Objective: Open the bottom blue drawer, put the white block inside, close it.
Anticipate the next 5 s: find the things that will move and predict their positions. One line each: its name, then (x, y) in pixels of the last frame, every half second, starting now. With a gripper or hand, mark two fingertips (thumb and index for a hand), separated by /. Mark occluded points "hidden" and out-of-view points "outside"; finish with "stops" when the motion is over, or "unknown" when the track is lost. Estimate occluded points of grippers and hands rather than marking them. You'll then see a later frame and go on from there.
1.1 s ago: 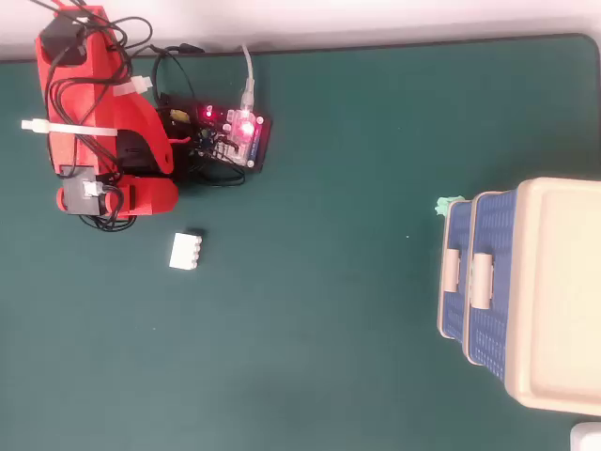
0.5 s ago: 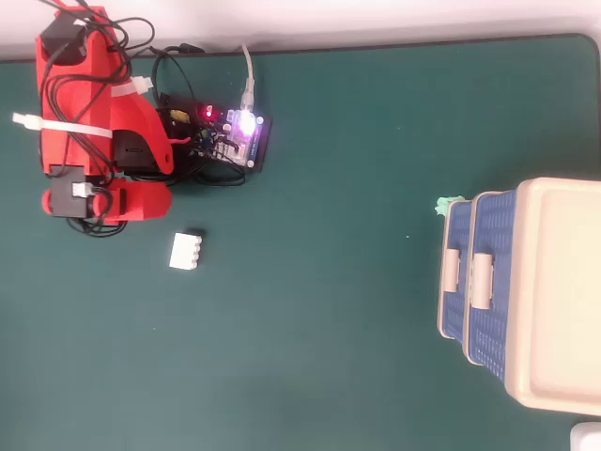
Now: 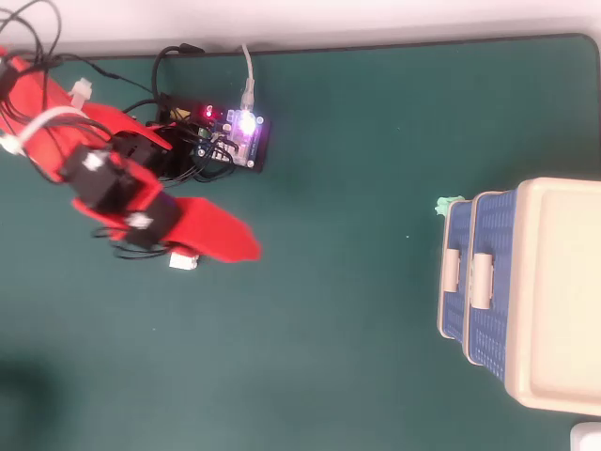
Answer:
blue drawer with beige handle: (499, 275) (499, 275) (499, 275) (499, 275) (499, 275) (484, 274) (446, 272) (427, 269) (412, 268) stops
human hand: outside outside outside (36, 436)/(68, 439) (55, 433)/(84, 433) (33, 445)/(65, 436) (2, 449)/(20, 447) outside outside outside outside
gripper: (223, 261)/(251, 259) (335, 253)/(343, 248) (405, 278)/(411, 273) (450, 273)/(455, 267) (466, 266)/(469, 263) (465, 269)/(468, 266) (394, 269)/(397, 268) (363, 266)/(367, 264) (264, 267)/(283, 273) (159, 248)/(190, 254) (177, 259)/(205, 260)

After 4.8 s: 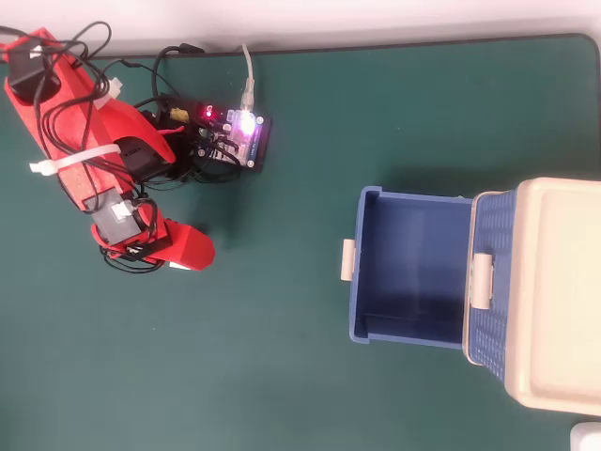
white block: (185, 251) (192, 253) (252, 268) (306, 280) (336, 279) (366, 279) (395, 276) hidden hidden hidden hidden
blue drawer with beige handle: (412, 268) (412, 268) (412, 268) (412, 268) (413, 268) (414, 268) (441, 269) (499, 275) stops
gripper: (177, 265)/(205, 268) (185, 264)/(205, 264) (174, 289)/(190, 290) (336, 283)/(356, 283) (390, 286)/(420, 283) (278, 285)/(313, 282) (346, 275)/(378, 266) (443, 294)/(472, 282) (240, 340)/(277, 343) (113, 264)/(147, 261) (134, 202)/(164, 202)

